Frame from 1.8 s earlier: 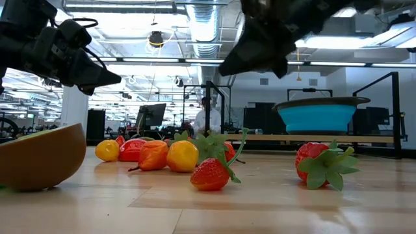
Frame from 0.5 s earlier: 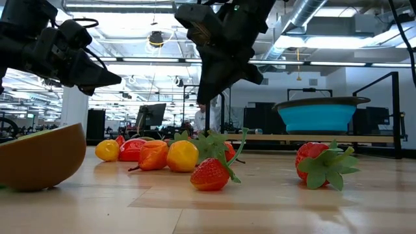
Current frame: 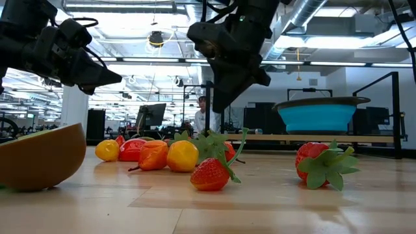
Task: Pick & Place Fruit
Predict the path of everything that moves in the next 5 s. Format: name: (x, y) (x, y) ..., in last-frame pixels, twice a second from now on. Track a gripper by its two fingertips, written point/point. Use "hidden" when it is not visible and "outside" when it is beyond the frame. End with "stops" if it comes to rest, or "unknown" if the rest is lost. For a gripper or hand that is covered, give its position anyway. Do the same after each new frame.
robot's right gripper: (216, 112)/(216, 112) (213, 113)/(219, 115) (202, 110)/(227, 118) (191, 104)/(218, 115) (187, 102)/(215, 113) (187, 102)/(217, 112) (191, 110)/(220, 118) (198, 121)/(227, 128) (198, 121)/(227, 128) (194, 119)/(226, 127) (194, 119)/(227, 127)

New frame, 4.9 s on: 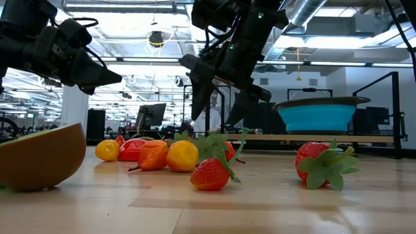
robot's left gripper: (121, 80)/(121, 79) (121, 80)/(121, 79) (121, 80)/(121, 80) (121, 80)/(121, 80) (120, 88)/(120, 88) stops
robot's right gripper: (194, 119)/(226, 127) (194, 119)/(227, 128) (193, 117)/(226, 125) (190, 114)/(223, 124) (179, 150)/(215, 156) (179, 150)/(215, 156) (180, 149)/(215, 156) (182, 150)/(211, 155) stops

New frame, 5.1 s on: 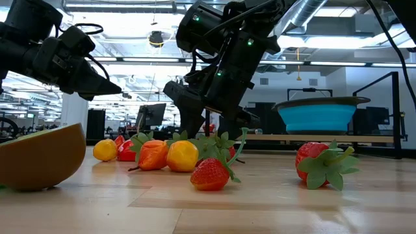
robot's right gripper: (182, 150)/(210, 154) (184, 153)/(209, 155) (182, 153)/(210, 155) (182, 153)/(210, 155) (181, 152)/(209, 155) (185, 154)/(208, 157) (193, 158)/(206, 157) (194, 158)/(203, 155) (197, 152)/(201, 147) (199, 153)/(198, 144) (194, 150)/(193, 141)

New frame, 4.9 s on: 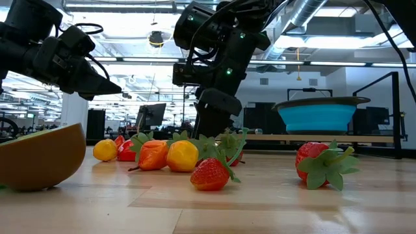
robot's right gripper: (195, 151)/(194, 141) (194, 150)/(193, 142) (188, 147)/(189, 140) (189, 146)/(189, 140) (191, 146)/(191, 143) (191, 146)/(191, 144) (183, 144)/(183, 140) (172, 137)/(174, 135) (178, 140)/(178, 139) (191, 148)/(190, 144) (194, 149)/(192, 144)

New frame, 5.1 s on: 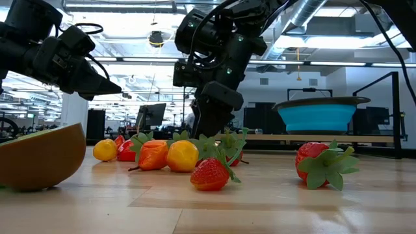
red pepper: hidden hidden hidden hidden (198, 137) (235, 99) hidden hidden hidden hidden hidden
robot's right gripper: (194, 149)/(191, 144) (191, 160)/(196, 158) (190, 159)/(194, 157) (190, 159)/(194, 157) (194, 151)/(197, 150) (227, 105)/(226, 110) (283, 88)/(283, 91) (297, 101)/(302, 100) (297, 100)/(302, 99) (280, 78)/(281, 79) (271, 87)/(271, 87)

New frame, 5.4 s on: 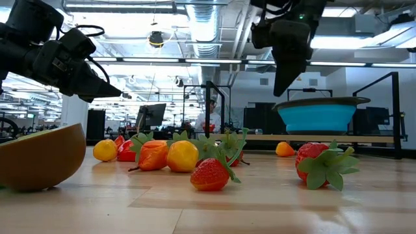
robot's right gripper: (276, 96)/(276, 96) (283, 103)/(283, 103) (289, 107)/(289, 107) (291, 141)/(292, 141) (278, 136)/(290, 134) (272, 136)/(285, 133) (276, 158)/(287, 150) (276, 160)/(285, 152) (276, 158)/(285, 153) (271, 149)/(277, 149) (273, 151)/(280, 149)

